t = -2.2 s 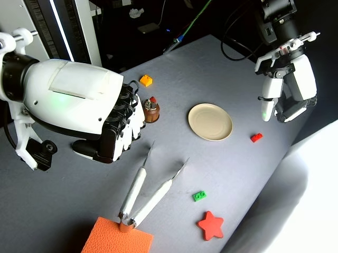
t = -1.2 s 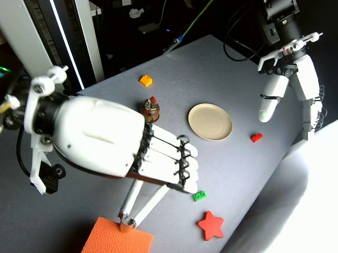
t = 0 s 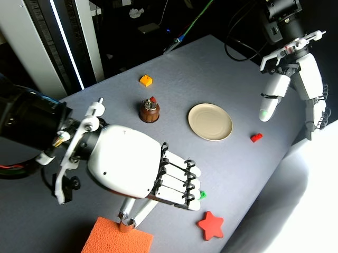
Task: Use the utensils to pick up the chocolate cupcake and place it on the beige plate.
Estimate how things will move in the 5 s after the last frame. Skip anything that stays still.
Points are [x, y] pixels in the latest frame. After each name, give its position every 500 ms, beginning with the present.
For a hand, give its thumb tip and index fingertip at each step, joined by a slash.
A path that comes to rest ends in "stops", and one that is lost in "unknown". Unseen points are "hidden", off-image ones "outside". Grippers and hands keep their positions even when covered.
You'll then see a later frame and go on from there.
left robot hand: [140, 164]/[197, 173] [138, 166]/[195, 177] [136, 168]/[194, 180] [134, 169]/[191, 183] [132, 171]/[188, 185] [130, 175]/[186, 190] [129, 179]/[182, 193] [128, 180]/[181, 195] [128, 181]/[180, 197] [129, 182]/[178, 196] [130, 182]/[175, 195]

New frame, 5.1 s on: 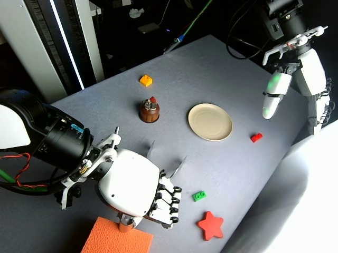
white-handled metal tongs: [147, 189] [146, 189] [146, 188] [145, 188] [144, 187] [143, 187] [143, 187] stops
orange textured box: [117, 239] [116, 238] [115, 238] [113, 238] [111, 238] [110, 238] [108, 238] [106, 239] stops
left robot hand: [130, 182]/[175, 195] [131, 182]/[170, 194] [131, 182]/[167, 192] [131, 182]/[164, 191] [132, 181]/[161, 190] [132, 181]/[159, 189] [133, 180]/[158, 189] [132, 181]/[157, 190] [132, 181]/[156, 190] [131, 180]/[156, 189] [131, 179]/[156, 187]

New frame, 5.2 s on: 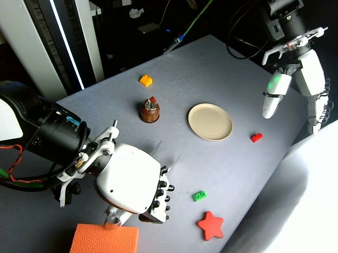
white-handled metal tongs: [140, 187] [139, 170] [139, 153] [137, 136] [134, 123] [133, 117] [137, 113] [140, 108] [138, 113] [136, 121] [136, 128]
left robot hand: [131, 179]/[156, 187] [131, 161]/[156, 169] [131, 143]/[157, 152] [129, 126]/[156, 135] [126, 113]/[152, 123] [124, 108]/[149, 118] [128, 105]/[151, 114] [130, 101]/[155, 110] [129, 106]/[152, 115] [128, 113]/[149, 122] [128, 120]/[148, 129]

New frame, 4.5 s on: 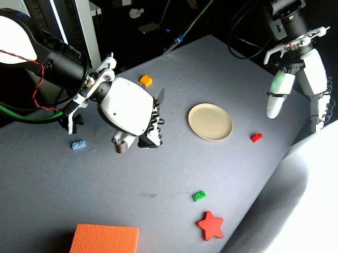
white-handled metal tongs: [136, 121] [136, 128] [135, 130] [135, 132] [135, 134] [135, 135] [139, 134] [140, 133] [140, 134] [139, 133] [138, 132]
left robot hand: [128, 113]/[149, 122] [128, 120]/[148, 129] [128, 123]/[146, 131] [128, 125]/[145, 133] [128, 126]/[145, 135] [128, 127]/[145, 135] [132, 126]/[148, 133] stops

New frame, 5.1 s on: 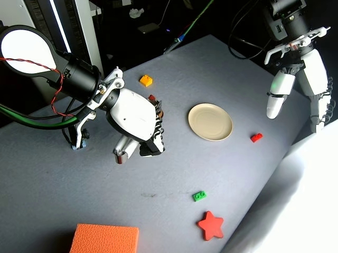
white-handled metal tongs: [137, 131] [147, 129] [157, 126] [175, 125] [200, 124] [203, 125] [198, 131] [197, 132] [196, 133] [194, 134] [193, 134]
chocolate cupcake: [152, 110] [164, 109] [175, 109] [193, 108] [216, 106] [220, 107] [214, 115] [213, 116] stops
left robot hand: [132, 124]/[147, 131] [141, 122]/[157, 130] [151, 119]/[168, 128] [169, 118]/[186, 128] [194, 117]/[211, 128] [196, 118]/[213, 129] [191, 124]/[207, 136] [190, 125]/[206, 137] [189, 126]/[206, 138] [188, 127]/[204, 139] [186, 127]/[204, 140]

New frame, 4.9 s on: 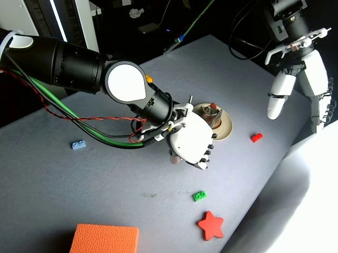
white-handled metal tongs: [193, 134] [193, 134] [194, 134] [189, 131] [178, 122] [166, 117] [150, 128] [137, 137] [136, 141] stops
left robot hand: [186, 128]/[203, 140] [186, 127]/[205, 140] [185, 127]/[206, 140] [180, 123]/[203, 135] [169, 113]/[195, 122] [157, 107]/[186, 114] [140, 119]/[168, 127] [126, 126]/[159, 136] [124, 121]/[167, 136] [121, 117]/[168, 134] [133, 117]/[167, 131]
right robot hand: [272, 118]/[316, 131] [272, 117]/[316, 131] [272, 117]/[316, 131] [273, 117]/[316, 131] [273, 117]/[316, 130] [273, 117]/[316, 130] [273, 117]/[316, 131] [272, 118]/[316, 131] [272, 117]/[316, 130] [273, 117]/[316, 130] [280, 115]/[310, 126]

